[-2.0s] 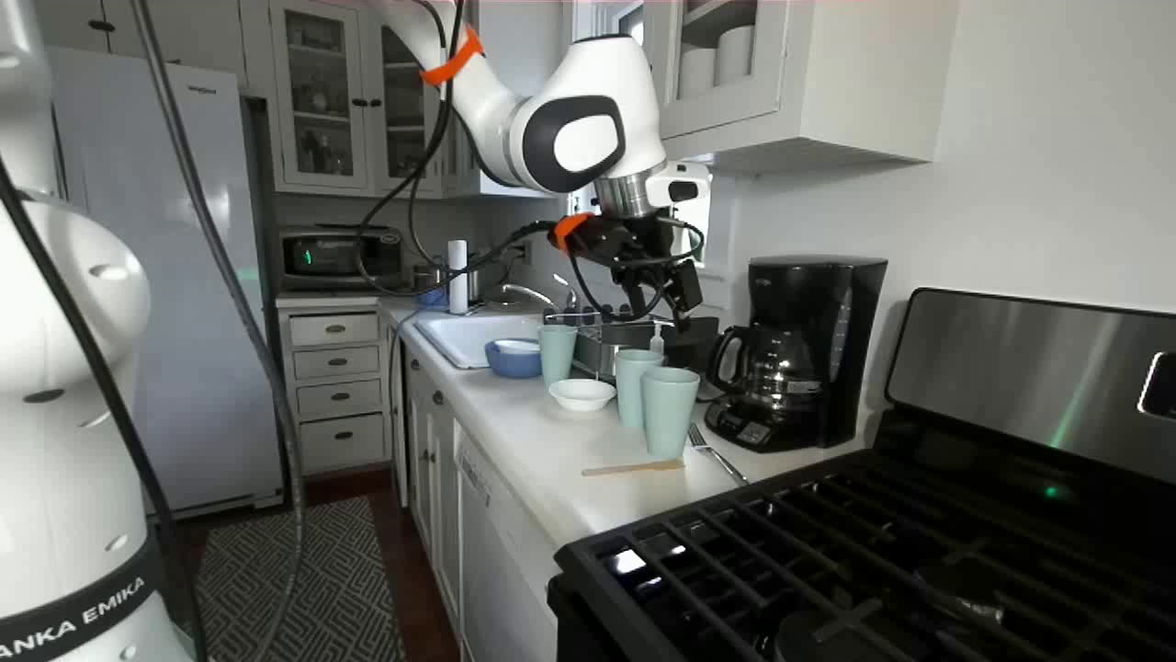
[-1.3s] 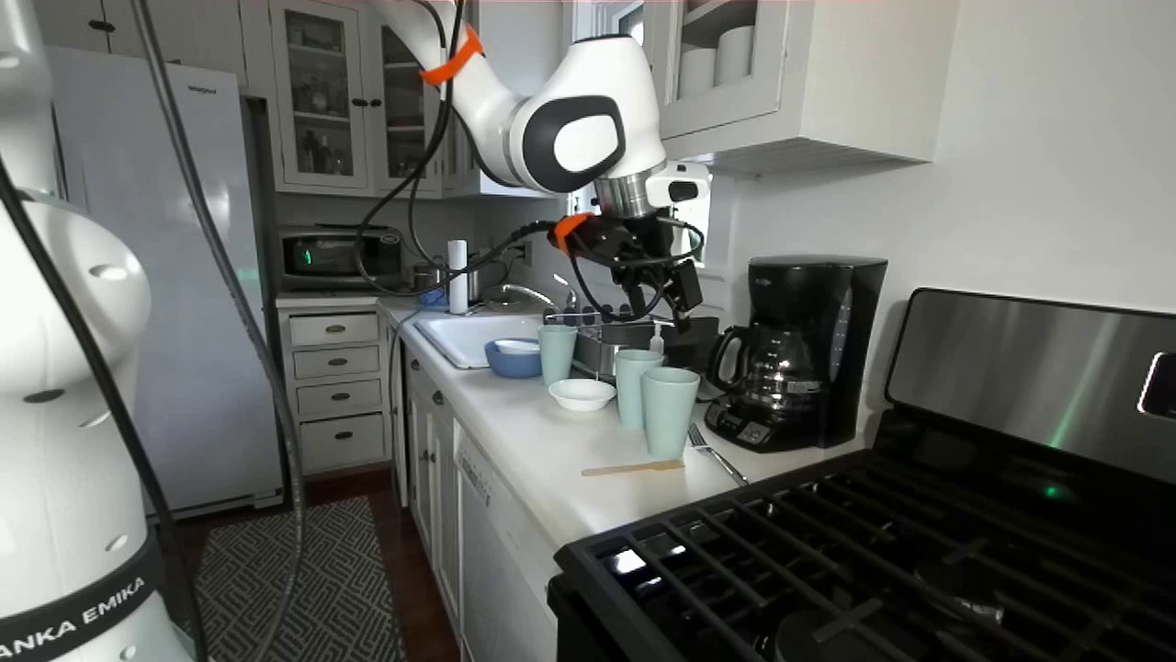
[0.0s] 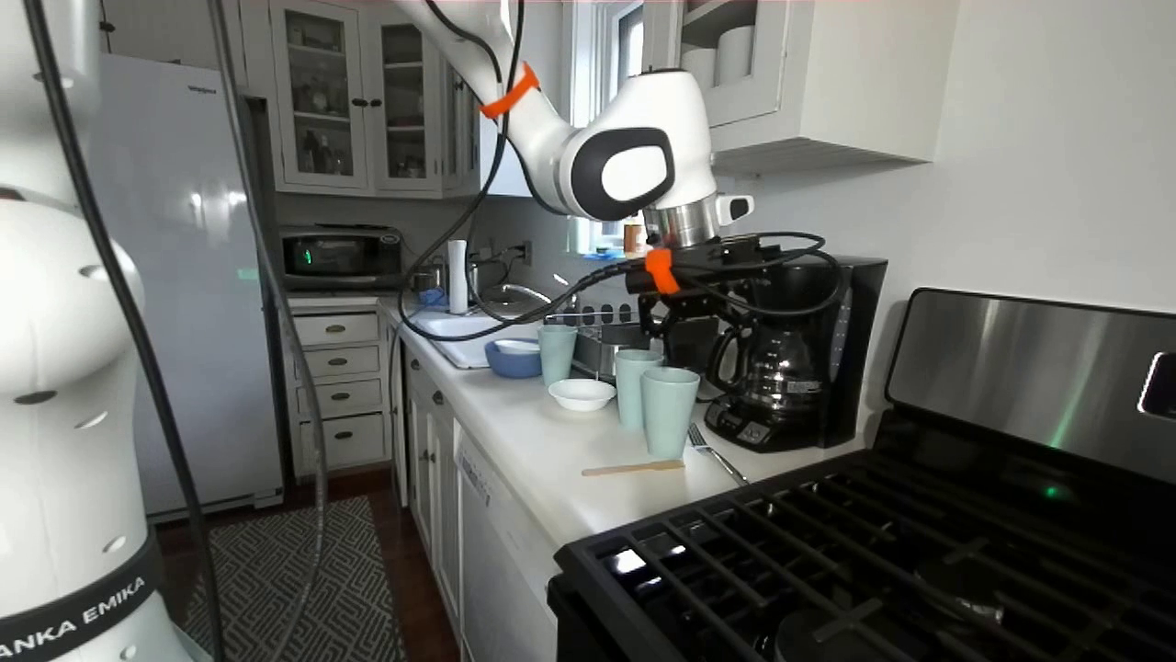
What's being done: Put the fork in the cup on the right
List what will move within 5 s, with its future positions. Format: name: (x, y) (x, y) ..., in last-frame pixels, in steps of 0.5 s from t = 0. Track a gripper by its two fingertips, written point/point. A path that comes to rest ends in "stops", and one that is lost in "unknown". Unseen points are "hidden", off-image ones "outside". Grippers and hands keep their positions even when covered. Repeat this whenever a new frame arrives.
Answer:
gripper: (738, 351)/(674, 357) (757, 396)/(697, 410) (761, 408)/(703, 424) (742, 409)/(691, 426) (769, 435)/(718, 453) (764, 445)/(722, 459) (754, 450)/(725, 459) (756, 450)/(721, 458) (750, 460)/(715, 466) (734, 462)/(713, 465) (725, 463)/(718, 464)

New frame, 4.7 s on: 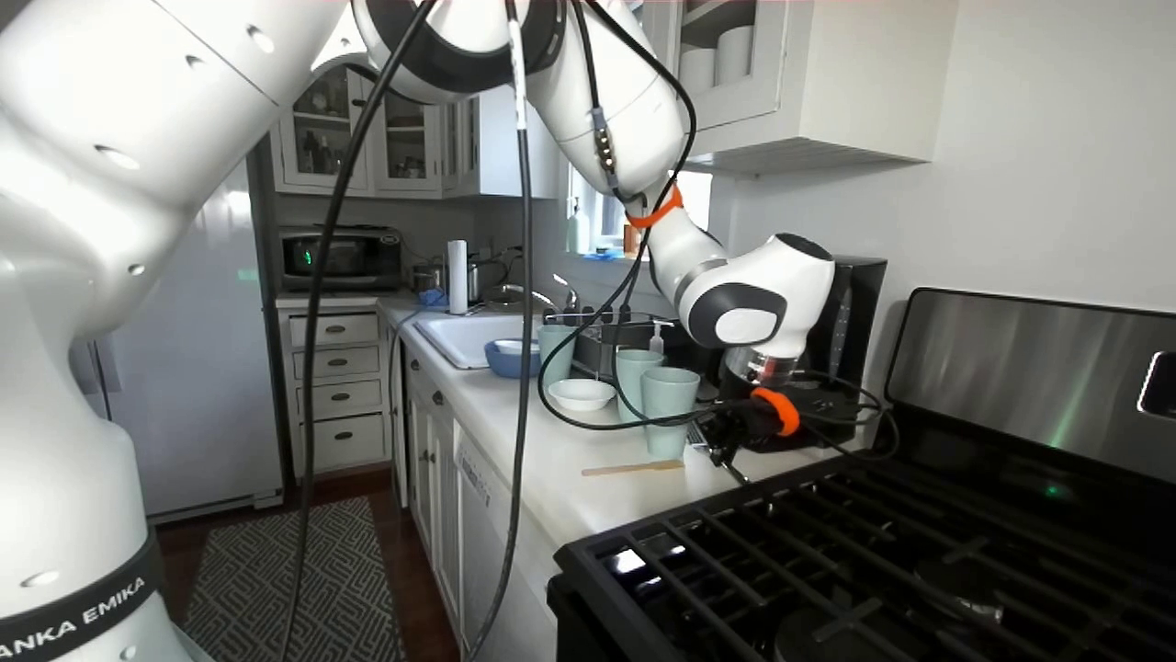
metal fork: (718, 454) (731, 445) (742, 404) (727, 345) (686, 311) (650, 296) (647, 300) (655, 330) (663, 357) (663, 371) (659, 371)
gripper: (724, 463)/(716, 464) (731, 460)/(723, 461) (753, 415)/(746, 415) (749, 350)/(741, 350) (688, 321)/(681, 322) (644, 292)/(637, 292) (646, 299)/(639, 299) (667, 335)/(660, 336) (681, 353)/(674, 353) (672, 370)/(664, 371) (662, 374)/(655, 375)

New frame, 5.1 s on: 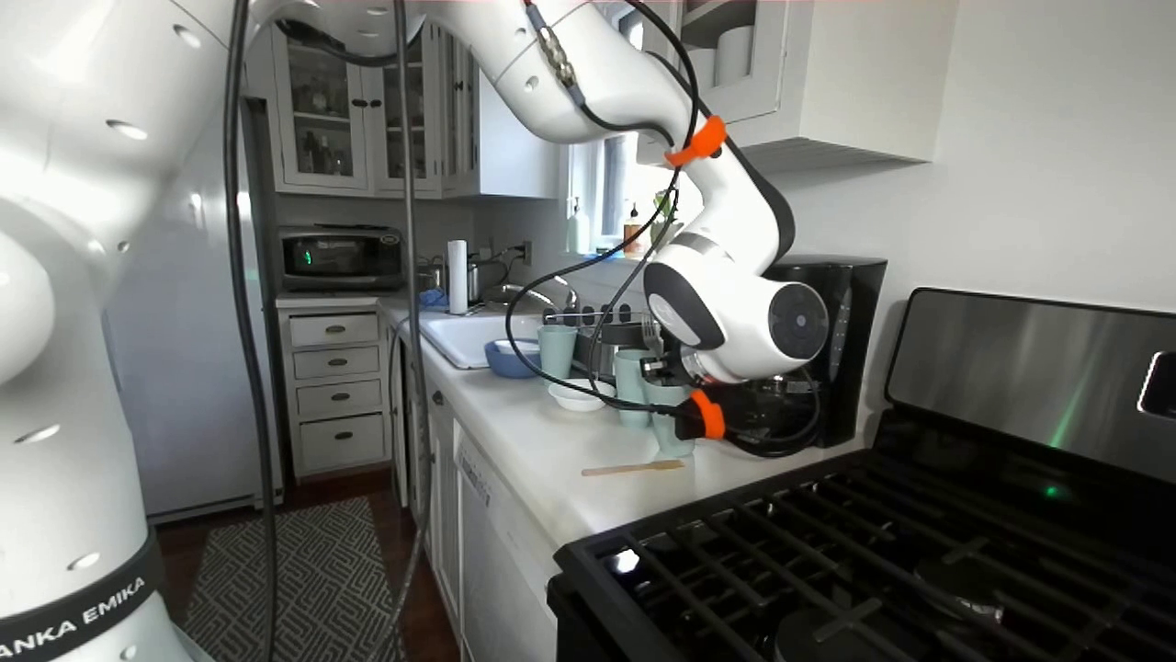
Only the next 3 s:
metal fork: (658, 371) (665, 373) (667, 388) stops
gripper: (662, 375)/(655, 375) (681, 376)/(655, 379) (695, 370)/(654, 376) (695, 365)/(657, 371) (697, 358)/(665, 364) (709, 357)/(673, 359) (724, 338)/(659, 332)

